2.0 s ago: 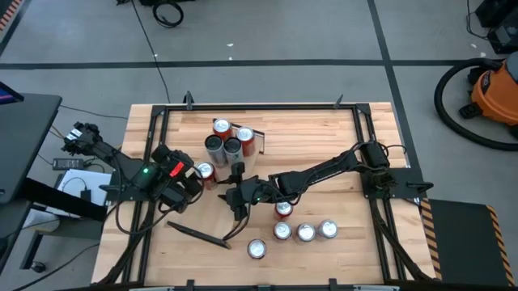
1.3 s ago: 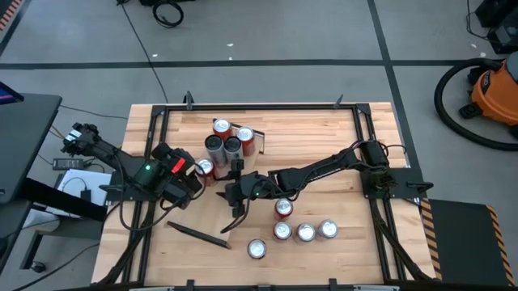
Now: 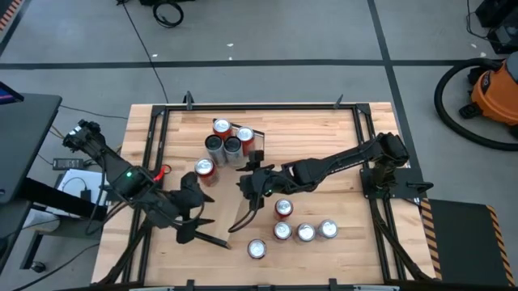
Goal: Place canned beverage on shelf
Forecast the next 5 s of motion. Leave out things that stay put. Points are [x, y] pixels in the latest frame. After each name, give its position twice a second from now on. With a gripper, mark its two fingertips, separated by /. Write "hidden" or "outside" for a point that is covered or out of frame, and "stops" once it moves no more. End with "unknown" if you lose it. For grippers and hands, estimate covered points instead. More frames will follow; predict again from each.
red soda can: [283, 210] [283, 210] hidden hidden hidden hidden hidden hidden [262, 205] hidden hidden
robot's left gripper: [214, 202]/[214, 221] [219, 181]/[222, 201] [213, 209]/[209, 229] [213, 207]/[209, 228] [212, 204]/[210, 225] [211, 203]/[209, 223] [211, 203]/[209, 223] [211, 203]/[209, 223] [211, 203]/[209, 223] [210, 203]/[209, 223] [184, 181]/[188, 199]
robot's right gripper: [237, 183]/[237, 170] [255, 175]/[256, 162] [261, 210]/[260, 196] [275, 209]/[276, 191] [272, 207]/[278, 188] [281, 208]/[283, 189] [288, 213]/[287, 193] [292, 204]/[291, 186] [286, 200]/[284, 182] [270, 203]/[267, 185] [268, 198]/[266, 183]

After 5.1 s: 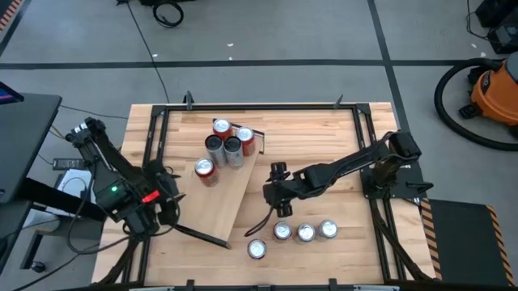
red soda can: hidden hidden hidden [198, 151] [196, 145] [192, 139] stops
robot's left gripper: [181, 177]/[186, 194] [178, 162]/[184, 179] [166, 142]/[174, 151] [166, 140]/[171, 145] [173, 135]/[173, 135] [175, 131]/[176, 131] [172, 130]/[176, 134] [178, 133]/[188, 144] [177, 133]/[187, 145] [177, 139]/[186, 150] [181, 137]/[191, 148]
robot's right gripper: [269, 198]/[267, 182] [272, 196]/[271, 179] [270, 197]/[268, 180] [267, 197]/[264, 180] [267, 198]/[264, 181] [267, 201]/[265, 183] [263, 201]/[261, 183] stops

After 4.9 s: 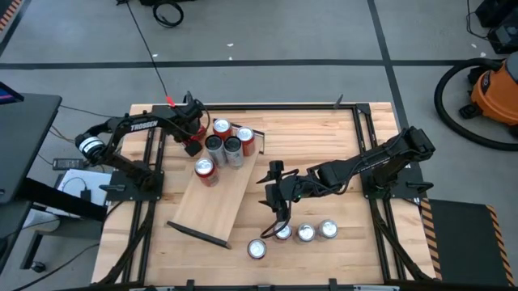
red soda can: [193, 136] [192, 138] [187, 131] [180, 113] [171, 119] [166, 129] [167, 127] [187, 139] [218, 161] [239, 171] [253, 174]
robot's left gripper: [181, 136]/[191, 148] [178, 140]/[186, 150] [174, 131]/[184, 141] [167, 119]/[178, 130] [174, 117]/[179, 131] [171, 131]/[168, 147] [174, 130]/[165, 150] [203, 137]/[193, 157] [225, 155]/[219, 176] [243, 171]/[236, 192] [253, 168]/[248, 190]
robot's right gripper: [259, 202]/[257, 184] [260, 202]/[257, 184] [260, 202]/[257, 184] [260, 202]/[257, 184] [259, 199]/[257, 181] [259, 193]/[259, 174] [255, 183]/[257, 162] [250, 174]/[254, 153] [253, 179]/[257, 153] [249, 188]/[250, 155] [247, 188]/[248, 155]

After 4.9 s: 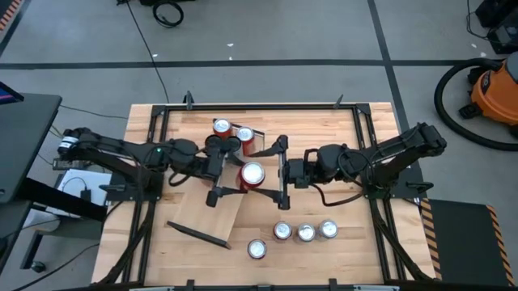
red soda can: [252, 175] [256, 170] [257, 171] [256, 176] [248, 181] [237, 181] [235, 180] stops
robot's left gripper: [252, 169]/[247, 190] [256, 163]/[253, 185] [255, 163]/[253, 185] [247, 158]/[246, 186] [224, 177]/[219, 209] [217, 191]/[212, 222] [218, 183]/[215, 214] [220, 179]/[218, 209] [220, 179]/[218, 209] [219, 177]/[218, 207] [219, 174]/[219, 204]
robot's right gripper: [248, 189]/[248, 156] [246, 182]/[247, 154] [247, 185]/[246, 159] [249, 189]/[248, 163] [238, 196]/[239, 172] [225, 186]/[230, 165] [223, 190]/[226, 170] [223, 188]/[225, 166] [222, 193]/[223, 168] [240, 193]/[245, 169] [238, 193]/[245, 173]

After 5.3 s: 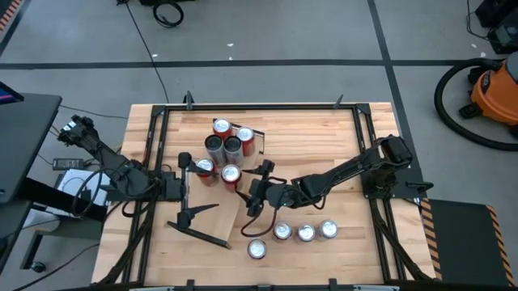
robot's right gripper: [236, 191]/[243, 171] [234, 190]/[241, 169] [246, 204]/[249, 181] [262, 233]/[259, 210] [262, 245]/[259, 222] [274, 241]/[271, 219] [278, 243]/[273, 221] [279, 236]/[278, 215] [274, 222]/[280, 202] [282, 228]/[271, 208] [288, 224]/[275, 208]

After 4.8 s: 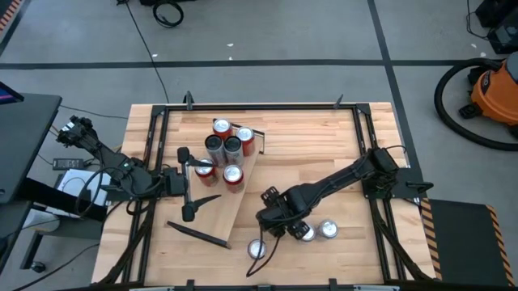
red soda can: hidden hidden hidden hidden hidden hidden hidden hidden [262, 221] [254, 220] [243, 219]
robot's left gripper: [218, 166]/[221, 195] [218, 166]/[221, 195] [218, 166]/[221, 195] [218, 167]/[221, 195] [218, 167]/[221, 195] [218, 167]/[221, 195] [219, 168]/[221, 196] [219, 184]/[215, 212] [227, 220]/[220, 247] [236, 212]/[237, 239] [242, 208]/[244, 234]
robot's right gripper: [288, 225]/[273, 209] [283, 224]/[279, 206] [280, 227]/[275, 205] [280, 223]/[272, 205] [272, 222]/[275, 203] [272, 222]/[274, 201] [275, 223]/[276, 205] [277, 217]/[276, 198] [271, 222]/[270, 201] [260, 232]/[258, 209] [248, 231]/[246, 208]

